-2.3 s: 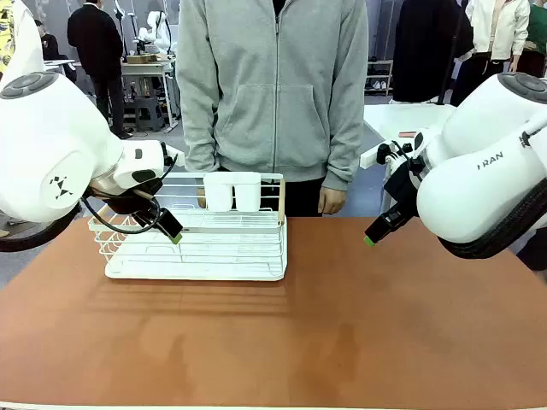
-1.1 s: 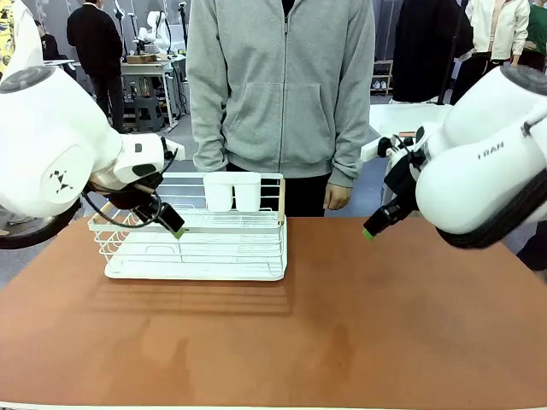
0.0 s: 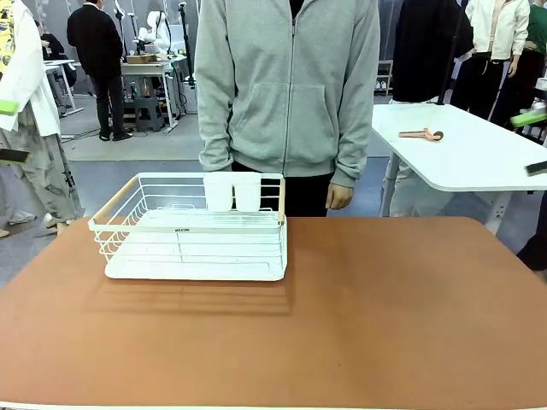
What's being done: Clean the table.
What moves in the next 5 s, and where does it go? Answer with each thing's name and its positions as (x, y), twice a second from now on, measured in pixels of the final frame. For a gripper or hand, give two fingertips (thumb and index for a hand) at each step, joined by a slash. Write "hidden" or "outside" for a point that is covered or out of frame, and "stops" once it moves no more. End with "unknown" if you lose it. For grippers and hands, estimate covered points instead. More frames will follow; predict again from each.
pink lint roller: (425, 134) (425, 134) (425, 134) (425, 134) (425, 134) (425, 131) (428, 118) (419, 109) (362, 117) (306, 124) (323, 134)
hand on the left: (225, 200)/(220, 207) (223, 200)/(219, 207) (220, 200)/(215, 207) (219, 200)/(215, 208) (247, 201)/(242, 209) (283, 199)/(278, 209) (292, 192)/(287, 200) (297, 181)/(292, 189) (288, 159)/(283, 167) (279, 136)/(274, 144) (246, 158)/(242, 165)
hand on the right: (327, 207)/(332, 209) (324, 207)/(329, 209) (324, 204)/(328, 206) (324, 189)/(329, 190) (347, 158)/(351, 160) (383, 125)/(385, 130) (416, 104)/(414, 113) (431, 90)/(425, 102) (371, 103)/(369, 115) (312, 116)/(313, 127) (328, 127)/(326, 139)
robot's left gripper: (26, 116)/(38, 159) outside outside stops
robot's right gripper: (518, 171)/(507, 127) outside stops

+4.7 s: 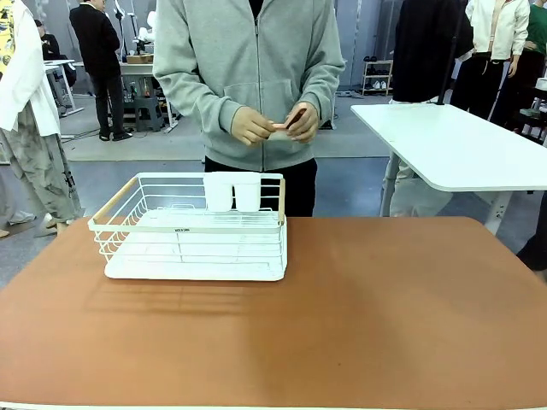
pink lint roller: (284, 127) (348, 138) (387, 153) (403, 164) (409, 165) (414, 165) (421, 167) (423, 168) stops
hand on the left: (275, 127)/(270, 135) (227, 178)/(223, 186) (212, 198)/(208, 205) (212, 198)/(208, 205) (209, 199)/(204, 206) stops
hand on the right: (288, 121)/(291, 132) (355, 132)/(350, 144) (394, 146)/(385, 159) (409, 156)/(400, 170) (416, 157)/(406, 171) (421, 157)/(410, 171) (428, 159)/(418, 172) (430, 160)/(420, 173) (432, 161)/(421, 174) stops
robot's right gripper: outside outside outside outside/(541, 129) (504, 183)/(490, 136) (479, 183)/(467, 136) (463, 182)/(451, 137) (463, 182)/(450, 138) (460, 180)/(449, 141) (455, 175)/(447, 148) (450, 169)/(447, 159)

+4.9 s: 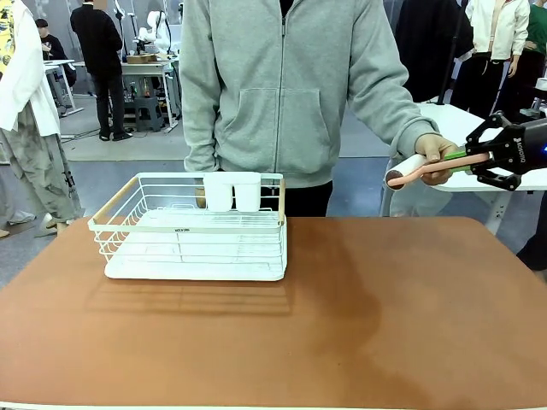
white wire dish rack: (195, 229) (195, 229) (195, 229) (195, 229) (195, 229) (199, 217) (218, 167) (255, 136) (257, 133) (242, 131) (231, 126)
pink lint roller: (426, 170) (426, 170) (426, 170) (426, 170) (426, 170) (426, 170) (426, 170) (426, 170) (426, 170) (423, 173) (404, 175)
long green paper scrap: hidden hidden hidden hidden hidden hidden (227, 254) (212, 260) stops
hand on the left: (208, 200)/(203, 208) (206, 200)/(202, 208) (179, 202)/(174, 211) (145, 205)/(140, 215) (120, 207)/(114, 220) (133, 193)/(121, 214) (153, 144)/(137, 173) (185, 128)/(171, 151) (191, 126)/(176, 149) (184, 126)/(172, 146) (181, 121)/(170, 142)
hand on the right: (433, 161)/(424, 175) (433, 160)/(424, 176) (396, 172)/(390, 188) (349, 188)/(347, 204) (308, 202)/(308, 220) (293, 199)/(293, 228) (313, 152)/(317, 193) (346, 125)/(351, 161) (346, 123)/(351, 158) (322, 120)/(325, 149) (303, 115)/(305, 141)
robot's right gripper: (450, 168)/(447, 158) (450, 169)/(447, 159) (450, 169)/(447, 160) (450, 169)/(447, 160) (450, 169)/(447, 160) (450, 169)/(447, 160) (450, 169)/(447, 160) (450, 169)/(447, 160) (450, 169)/(447, 160) (450, 171)/(447, 161) (431, 165)/(425, 157)

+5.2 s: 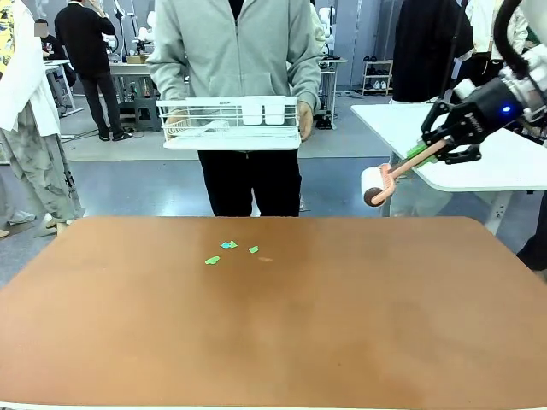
white wire dish rack: (231, 124) (278, 123) (286, 119) (274, 119) (267, 120) stops
pink lint roller: (392, 176) (371, 190) (362, 195) (315, 220) (300, 221) (288, 233) (275, 240) (254, 242) (234, 242) (220, 242) (208, 243)
small green paper scrap: (254, 249) (254, 249) (254, 249) (254, 249) (254, 249) (254, 249) (254, 249) hidden (221, 235) hidden hidden
triangular green paper scrap: (232, 244) (232, 244) (232, 244) (232, 244) (232, 244) (232, 244) (232, 244) hidden hidden hidden (205, 234)
hand on the left: (183, 118)/(172, 139) (225, 114)/(213, 137) (229, 109)/(218, 133) (219, 108)/(208, 133) (212, 109)/(201, 135) stops
hand on the right: (301, 114)/(303, 139) (344, 112)/(344, 139) (351, 111)/(351, 136) (340, 109)/(340, 135) (333, 110)/(333, 136) (332, 110)/(332, 136) (332, 109)/(332, 135) (330, 109)/(330, 135) outside outside (333, 111)/(333, 135)
robot's right gripper: (414, 165)/(408, 158) (393, 179)/(387, 171) (393, 179)/(387, 172) (337, 208)/(332, 202) (318, 210)/(313, 204) (308, 225)/(303, 219) (295, 231)/(290, 226) (274, 233)/(269, 228) (254, 234)/(248, 229) (240, 235)/(234, 230) (228, 236)/(222, 231)

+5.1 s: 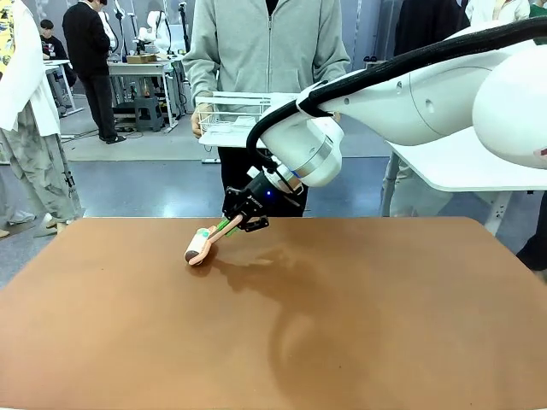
white wire dish rack: (266, 120) (272, 120) (278, 120) (283, 121) (286, 121) (285, 122) (280, 123) (279, 125) (284, 129) (273, 150) (264, 193)
pink lint roller: (206, 243) (229, 227) (251, 211) (285, 198) (362, 195) (413, 195) (421, 199) stops
triangular green paper scrap: (205, 234) (224, 219) (244, 205) (274, 192) (348, 189) (399, 190) (407, 194) stops
hand on the left: (210, 109)/(199, 136) (216, 108)/(205, 135) (222, 108)/(210, 133) (227, 107)/(215, 133) (230, 108)/(218, 134) (230, 108)/(218, 134) (226, 108)/(214, 134) (225, 109)/(213, 135) (229, 112)/(216, 138) (211, 132)/(198, 160) (186, 169)/(177, 191)
hand on the right: (333, 111)/(333, 135) outside outside outside outside (351, 112)/(351, 140) (346, 111)/(346, 140) (345, 112)/(345, 142) (349, 117)/(350, 146) (343, 130)/(348, 157) (348, 164)/(354, 192)
robot's right gripper: (226, 235)/(220, 230) (225, 234)/(218, 230) (237, 205)/(231, 200) (299, 181)/(292, 176) (383, 173)/(374, 169) (438, 178)/(429, 176) stops

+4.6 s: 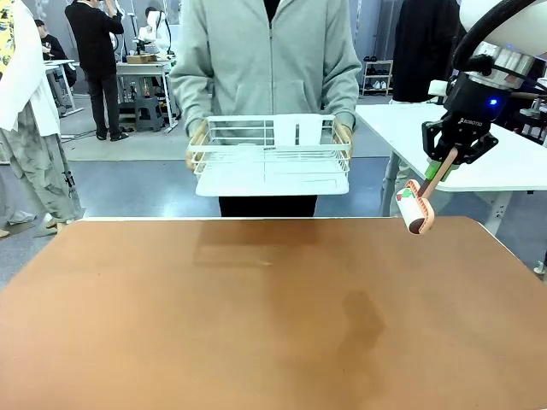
white wire dish rack: (271, 156) (262, 202) (265, 220) (267, 235) stops
pink lint roller: (421, 198) (421, 198) (421, 198) (421, 198) (421, 196) (422, 194) (431, 204) (430, 224) (431, 239) (432, 243) (434, 251)
small green paper scrap: hidden hidden hidden hidden hidden (422, 209) (428, 218) (426, 236) (426, 250) (427, 254) (428, 255)
triangular green paper scrap: (407, 194) (407, 194) (407, 194) (408, 193) (413, 192) (419, 190) (440, 208) (441, 229) (442, 242) (443, 246) (445, 246)
long green paper scrap: hidden hidden hidden hidden hidden (420, 211) (418, 216) (415, 234) (416, 248) (417, 252) (417, 253)
hand on the left: (203, 140)/(192, 168) (182, 177)/(173, 196) (182, 186)/(173, 203) (185, 194)/(177, 207) (207, 195)/(200, 206) (228, 196)/(222, 204) (234, 197)/(228, 207) (230, 200)/(225, 210) (214, 202)/(209, 211) (205, 203)/(201, 212) (196, 204)/(191, 213)
hand on the right: (341, 132)/(349, 159) (350, 172)/(356, 200) (352, 185)/(359, 207) (352, 197)/(360, 213) (344, 197)/(351, 209) (336, 198)/(343, 205) (336, 199)/(342, 206) (330, 200)/(336, 207) (317, 200)/(323, 207) (309, 200)/(314, 207) (304, 200)/(310, 207)
robot's right gripper: (439, 179)/(430, 177) (439, 179)/(430, 177) (439, 179)/(430, 177) (439, 179)/(430, 177) (439, 179)/(430, 177) (442, 178)/(433, 174) (449, 189)/(444, 183) (444, 215)/(441, 208) (444, 231)/(441, 224) (450, 243)/(440, 219) (456, 232)/(444, 203)

